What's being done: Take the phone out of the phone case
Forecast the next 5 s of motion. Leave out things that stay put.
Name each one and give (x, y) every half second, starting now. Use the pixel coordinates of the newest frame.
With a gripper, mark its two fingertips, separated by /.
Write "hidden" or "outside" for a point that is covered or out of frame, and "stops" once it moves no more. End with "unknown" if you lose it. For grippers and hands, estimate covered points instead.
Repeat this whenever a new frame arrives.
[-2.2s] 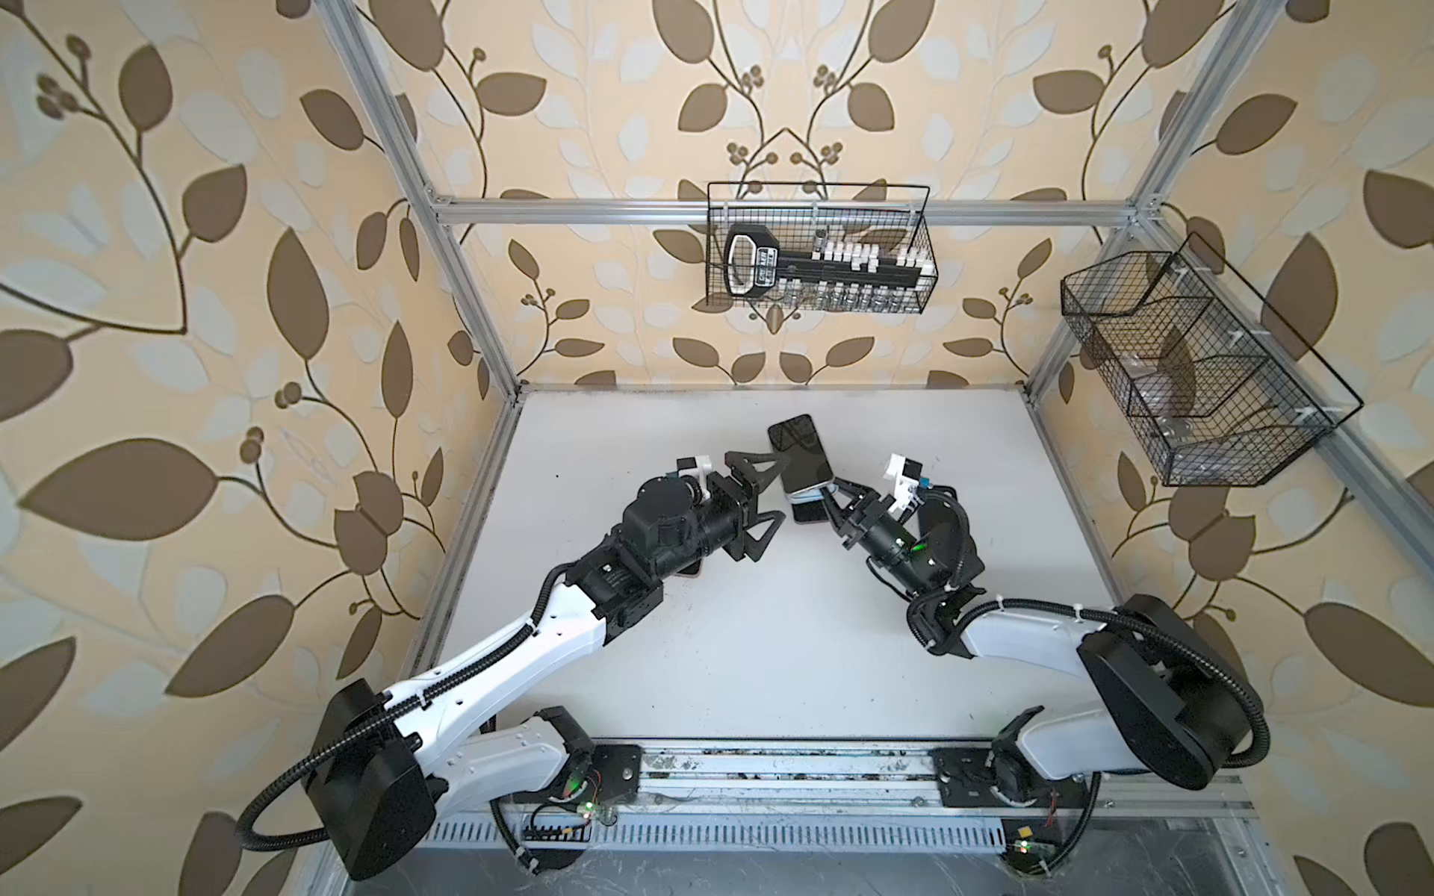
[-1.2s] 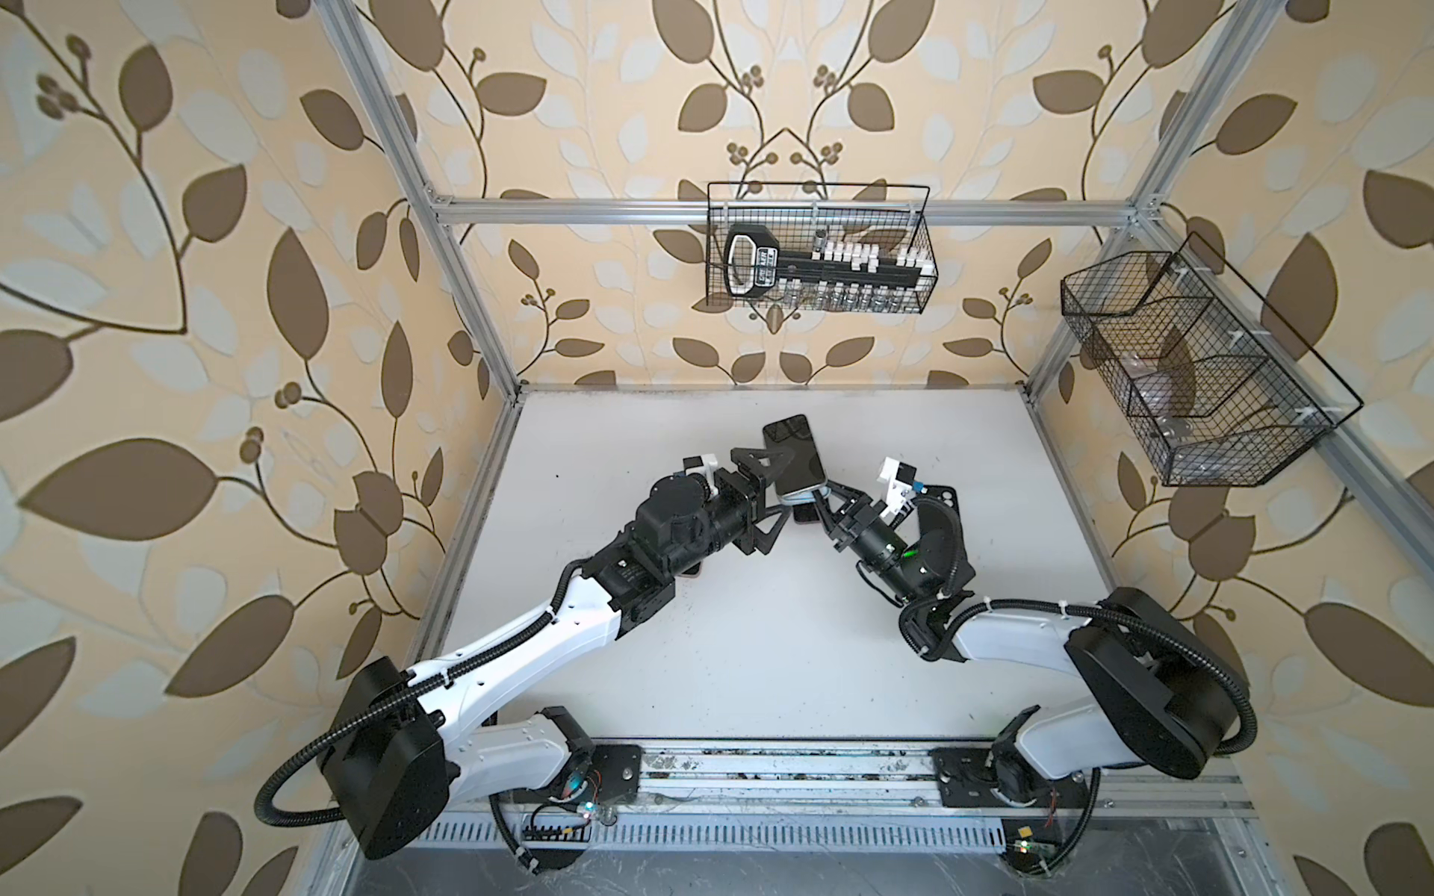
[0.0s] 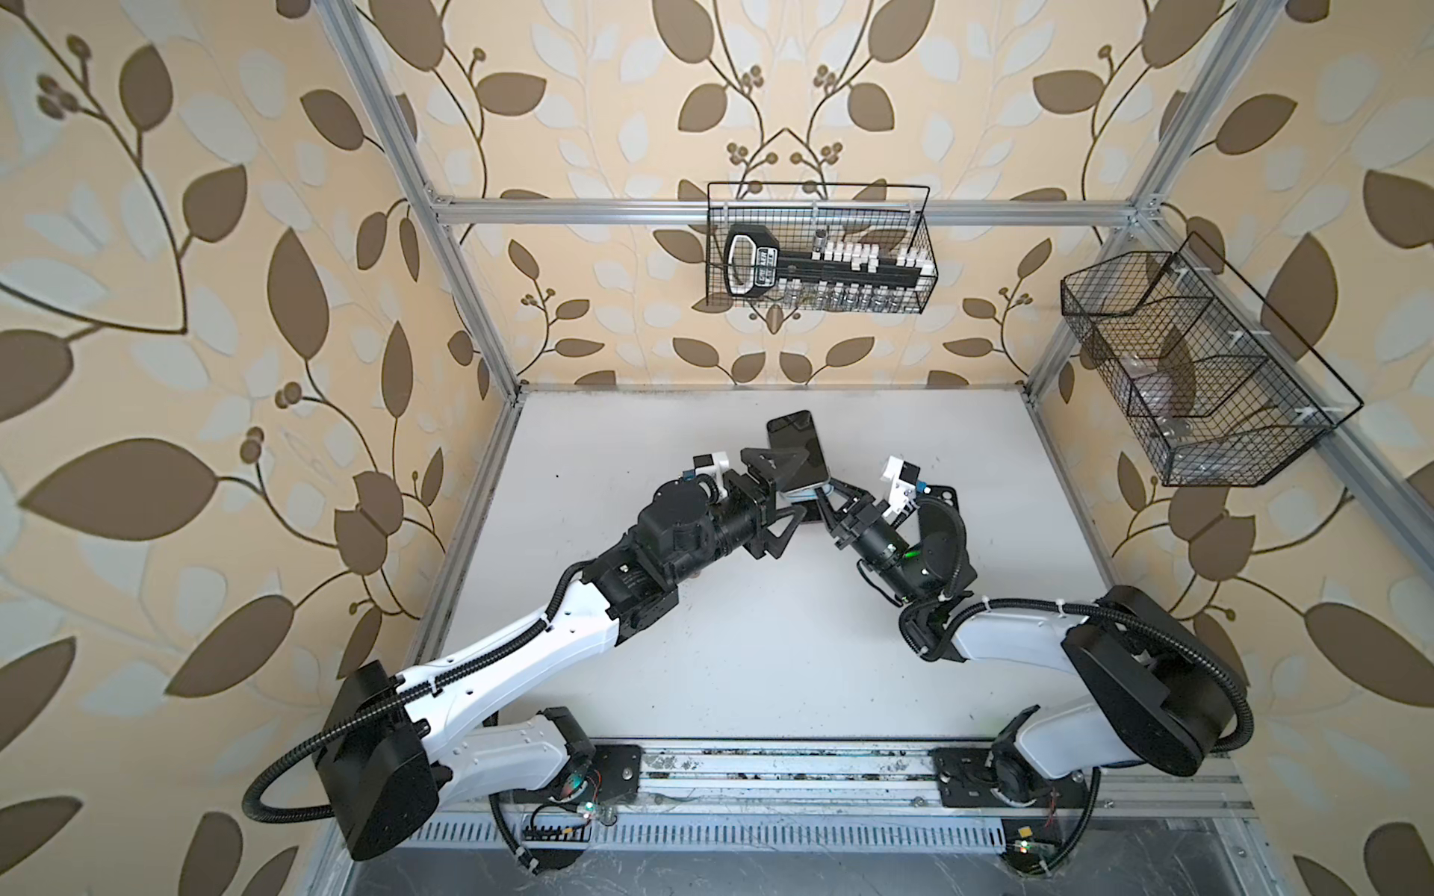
black smartphone: (798, 450) (793, 452) (795, 454) (792, 457) (793, 459) (808, 456) (821, 434) (799, 422) (764, 430) (741, 448) (736, 458)
light blue phone case: (798, 457) (795, 459) (795, 461) (794, 463) (795, 467) (808, 473) (825, 479) (834, 492) (858, 500) (866, 514) (872, 514)
left gripper: (802, 455)/(807, 506) (793, 459)/(798, 504) (802, 459)/(801, 498) (803, 463)/(799, 494) (795, 474)/(794, 491) (813, 468)/(810, 481) (823, 449)/(818, 462) (801, 440)/(796, 453) (768, 448)/(764, 461) (742, 465)/(737, 478) (733, 474)/(729, 487)
right gripper: (827, 479)/(816, 493) (822, 482)/(811, 493) (822, 483)/(811, 495) (821, 487)/(809, 499) (822, 492)/(809, 501) (825, 495)/(815, 504) (831, 496)/(825, 505) (848, 507)/(841, 516) (872, 515)/(865, 522) (881, 526)/(875, 533) (887, 528)/(880, 534)

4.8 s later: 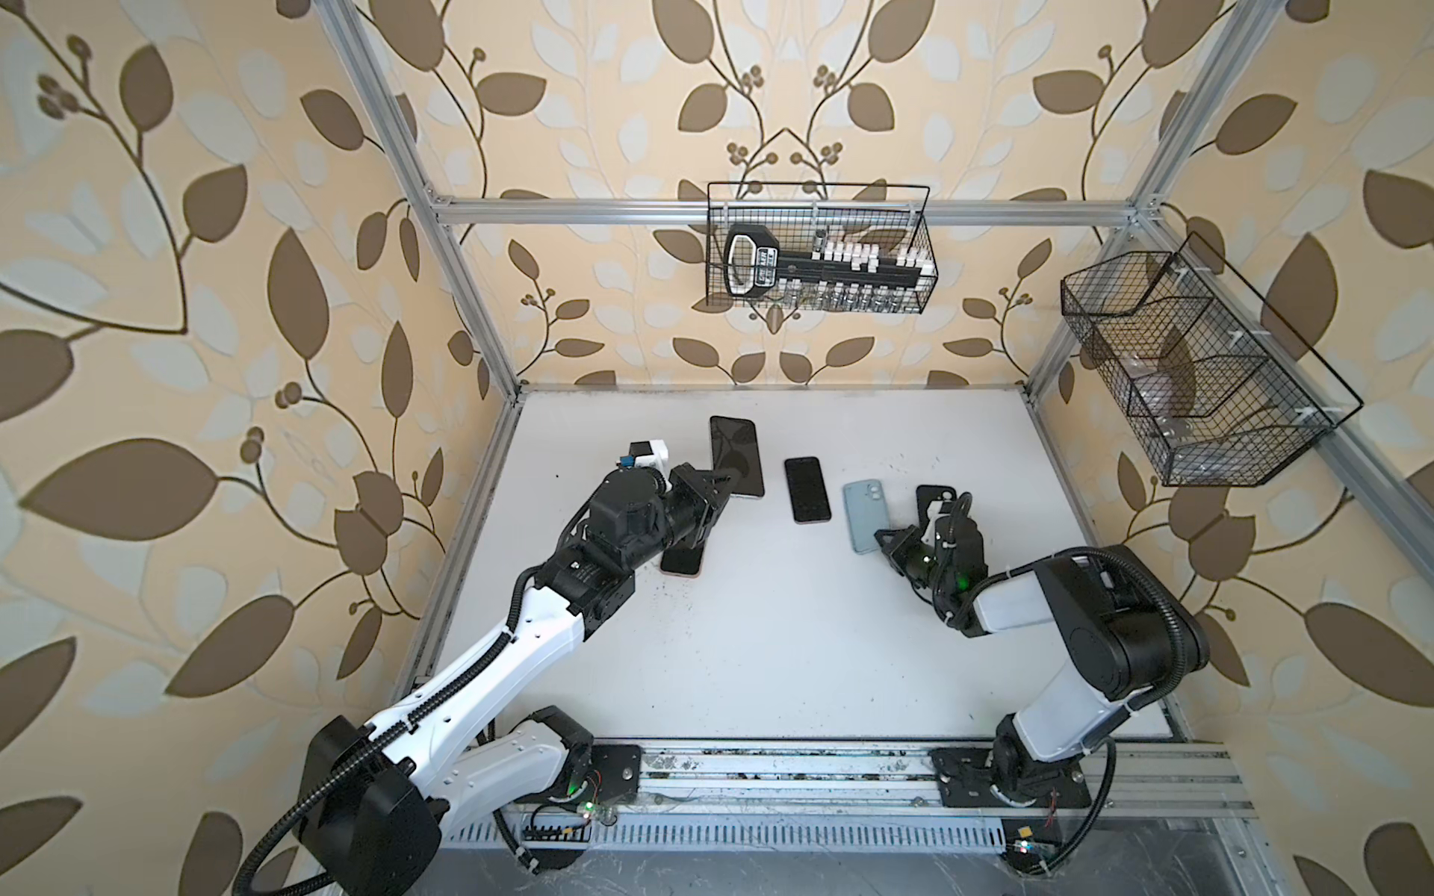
black smartphone: (737, 457) (735, 459) (733, 464) (743, 480) (751, 493) stops
left gripper: (735, 473)/(730, 486) (730, 475)/(726, 488) (730, 479)/(726, 493) (739, 493)/(733, 504) (747, 505)/(741, 514) (751, 508)/(745, 518) (752, 508)/(748, 521) (752, 504)/(748, 525) (749, 499)/(748, 525) (734, 477)/(741, 507) (684, 521)/(725, 527)
right gripper: (883, 529)/(876, 535) (894, 526)/(885, 533) (912, 513)/(901, 520) (902, 509)/(902, 533) (895, 508)/(904, 547) (897, 519)/(906, 559) (898, 526)/(907, 565) stops

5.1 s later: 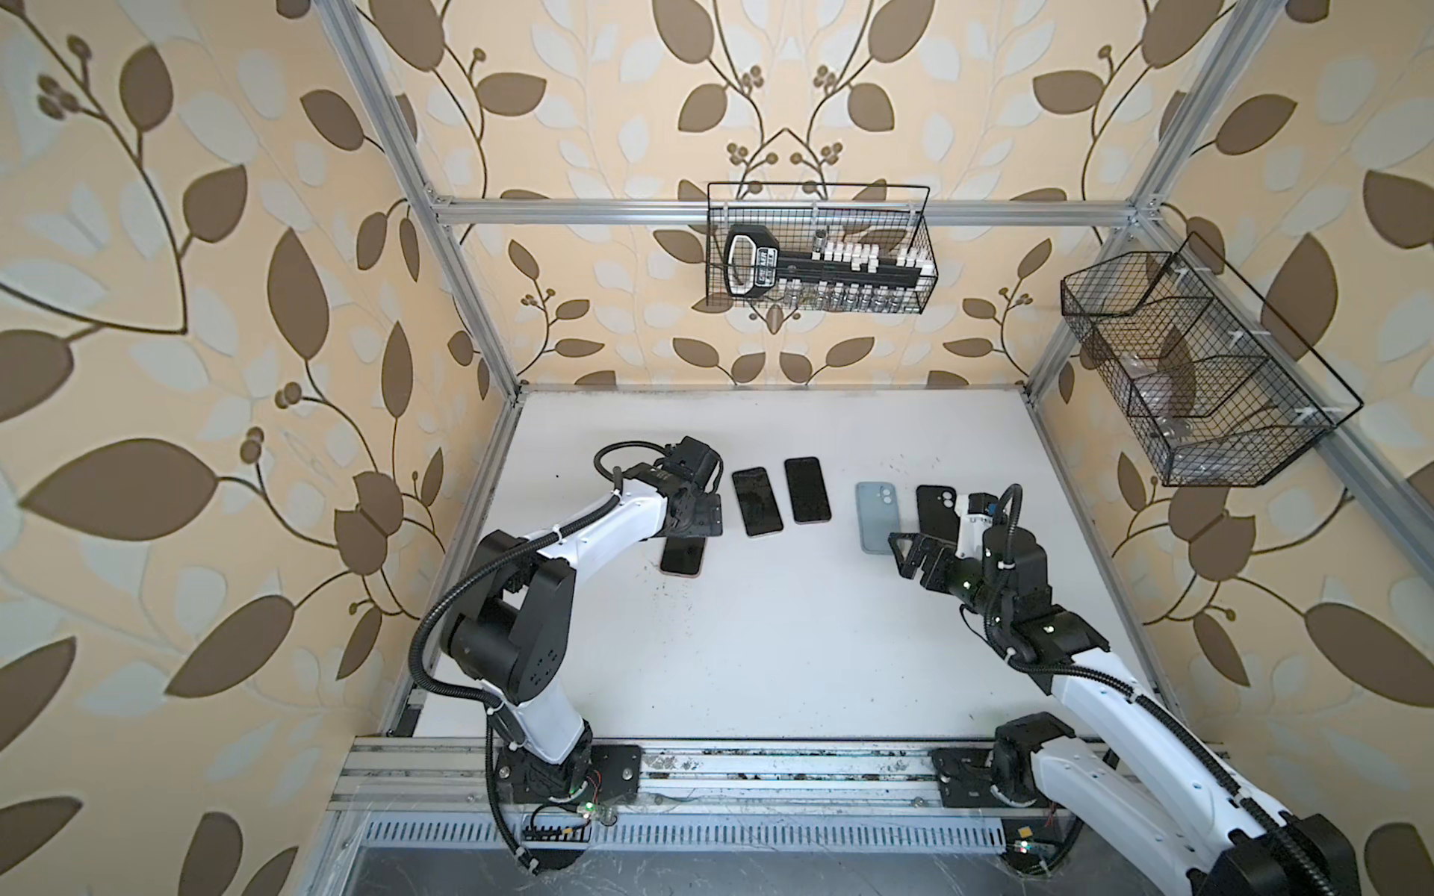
phone in pink case: (686, 542) (686, 542) (686, 542) (686, 542) (684, 546) (687, 550) (718, 567) (762, 578) (798, 588) (819, 594) (818, 596)
left gripper: (672, 533)/(721, 533) (667, 538)/(720, 544) (652, 540)/(718, 548) (649, 540)/(714, 547) (649, 545)/(711, 549) (651, 550)/(716, 551) (681, 566)/(748, 572) (724, 575)/(792, 587) (760, 585)/(832, 598) (781, 590)/(860, 604) (766, 566)/(836, 571)
right gripper: (890, 535)/(903, 576) (891, 541)/(905, 581) (893, 544)/(907, 585) (894, 546)/(907, 588) (894, 547)/(907, 589) (895, 547)/(908, 589) (899, 547)/(912, 589) (902, 548)/(915, 590) (908, 557)/(920, 597) (913, 566)/(923, 603) (897, 571)/(905, 607)

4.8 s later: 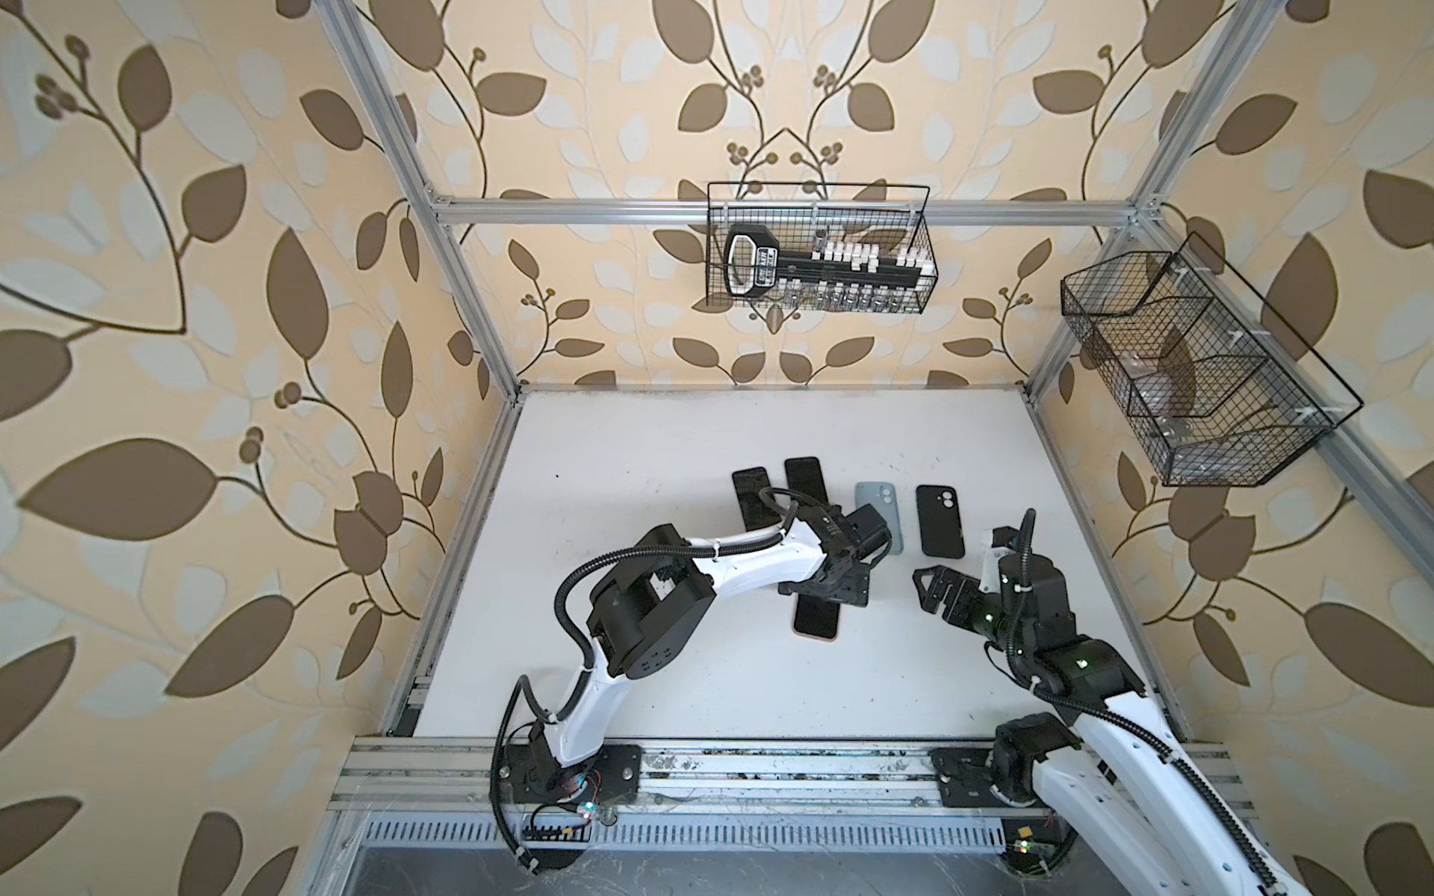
left gripper: (780, 589)/(865, 603) (746, 531)/(793, 524) (676, 483)/(688, 526) (666, 491)/(679, 533) (666, 491)/(679, 533) (667, 491)/(680, 533) (668, 491)/(681, 533) (669, 493)/(682, 536) (674, 504)/(690, 543) (684, 514)/(705, 547) (686, 515)/(710, 545)
right gripper: (914, 571)/(923, 607) (872, 571)/(878, 607) (800, 570)/(810, 605) (773, 604)/(842, 615) (770, 603)/(844, 614) (776, 598)/(849, 607) (780, 599)/(849, 608) (780, 603)/(844, 610) (781, 604)/(839, 605) stops

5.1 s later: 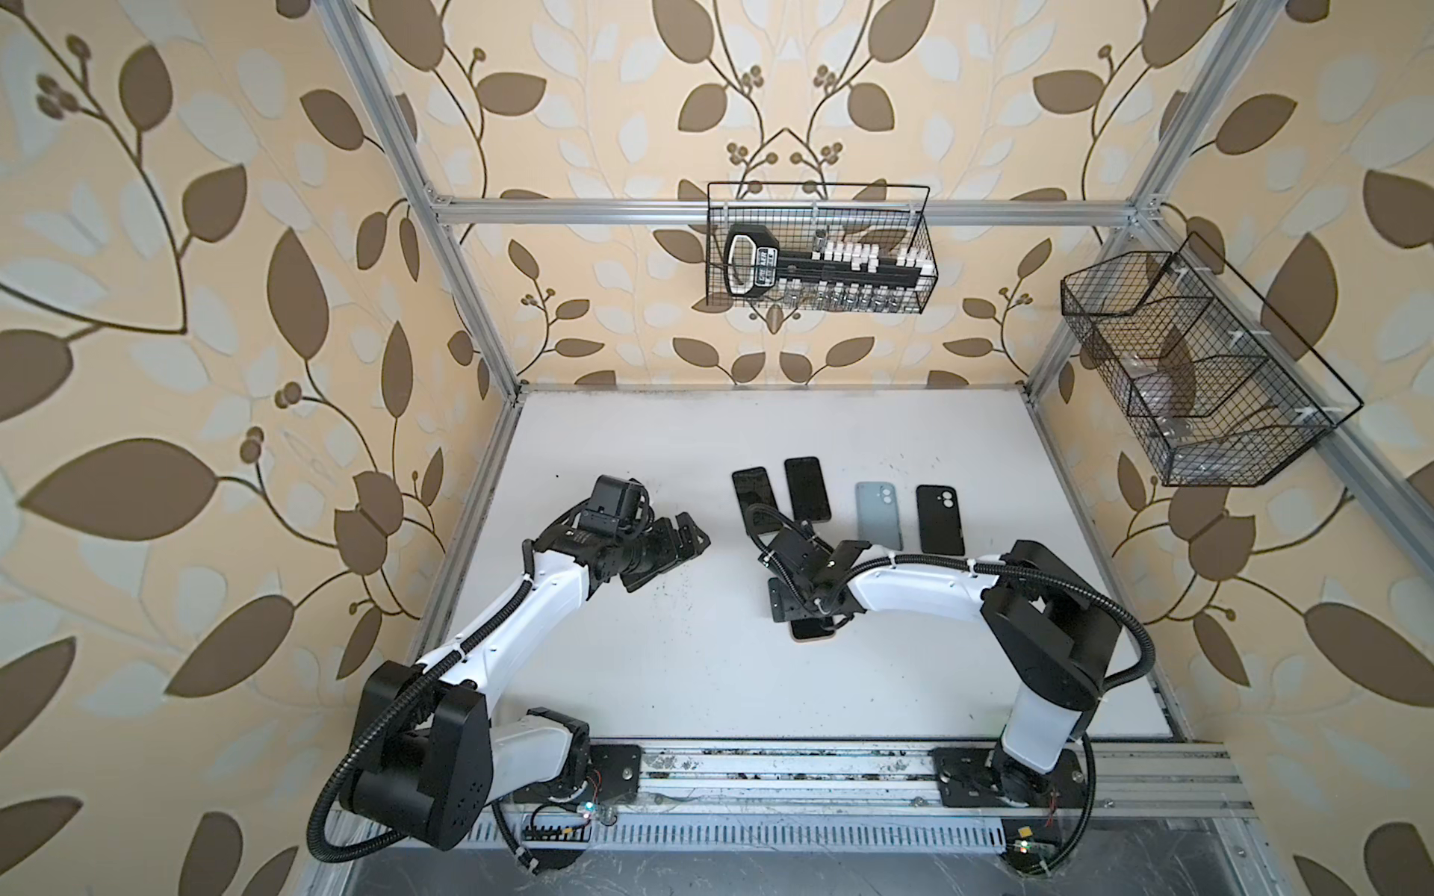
phone in pink case: (807, 598) (807, 598) (807, 598) (806, 597) (800, 593) (794, 588) (791, 582) (791, 579) (794, 551) (799, 511) (802, 492)
left gripper: (686, 515)/(710, 544) (698, 518)/(725, 548) (711, 522)/(739, 551) (725, 526)/(753, 554) (744, 534)/(763, 557) (761, 541)/(772, 560) (768, 547)/(774, 561) (771, 549)/(773, 562) (776, 528)/(774, 541) (782, 496)/(775, 509) (780, 480)/(773, 494)
right gripper: (775, 616)/(838, 609) (778, 618)/(838, 610) (780, 619)/(838, 611) (781, 619)/(837, 611) (777, 611)/(830, 609) (772, 604)/(824, 606) (773, 600)/(821, 605) (775, 593)/(817, 605) (806, 577)/(842, 601) (841, 558)/(870, 591) (818, 547)/(837, 571)

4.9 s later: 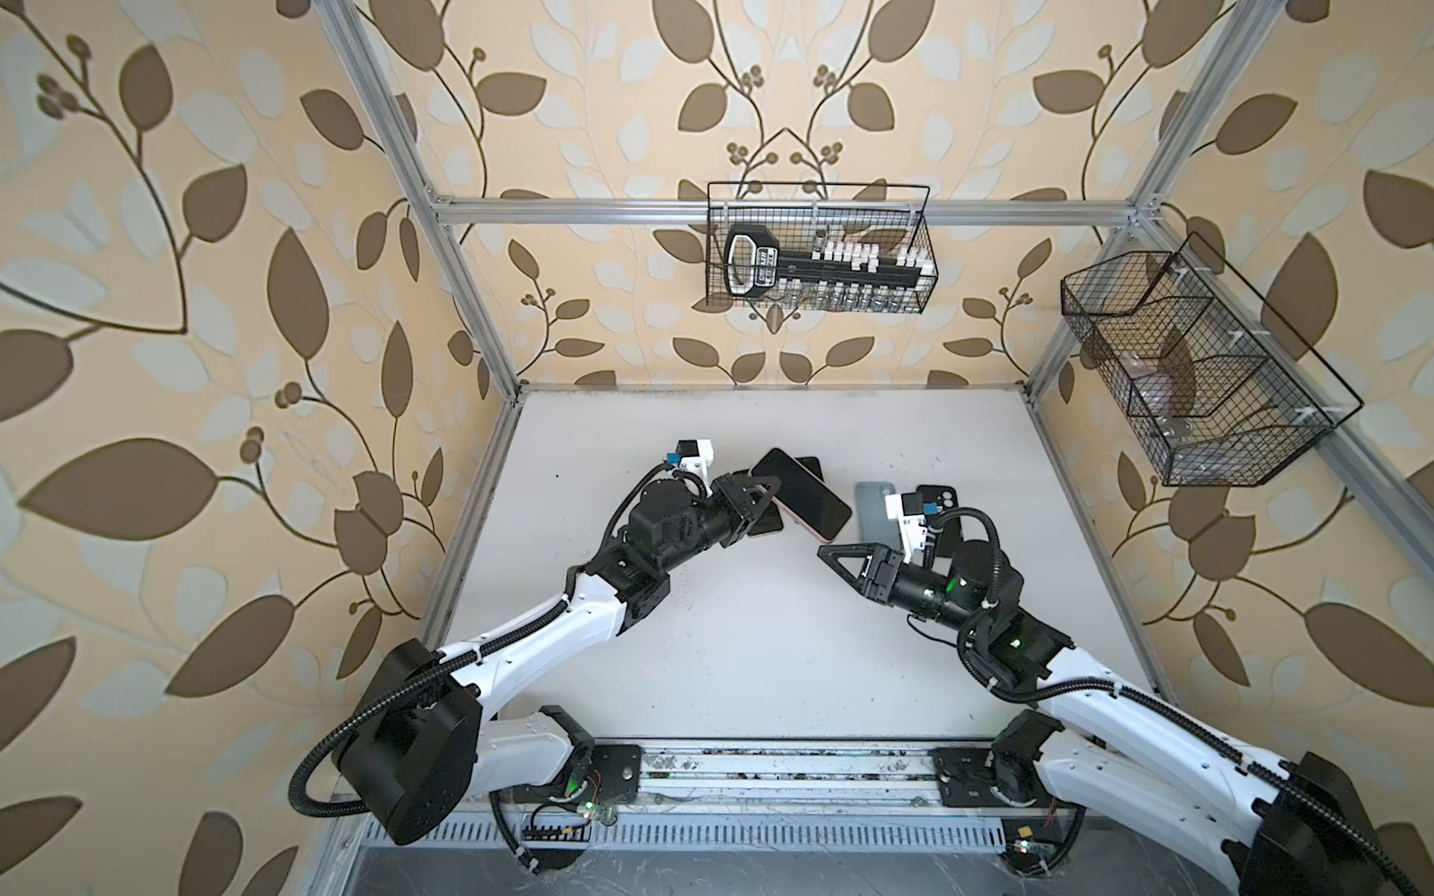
phone in pink case: (802, 493) (804, 486) (804, 483) (804, 482) (807, 475) (801, 473) (803, 479) (805, 476) (802, 468) stops
right gripper: (818, 549)/(838, 573) (818, 538)/(835, 561) (819, 528)/(831, 548) (820, 520)/(827, 535) (820, 511)/(825, 524) (813, 508)/(817, 519) (812, 515)/(817, 525) (820, 536)/(825, 545) (832, 546)/(831, 556) (835, 526)/(828, 537) (826, 508)/(820, 519)

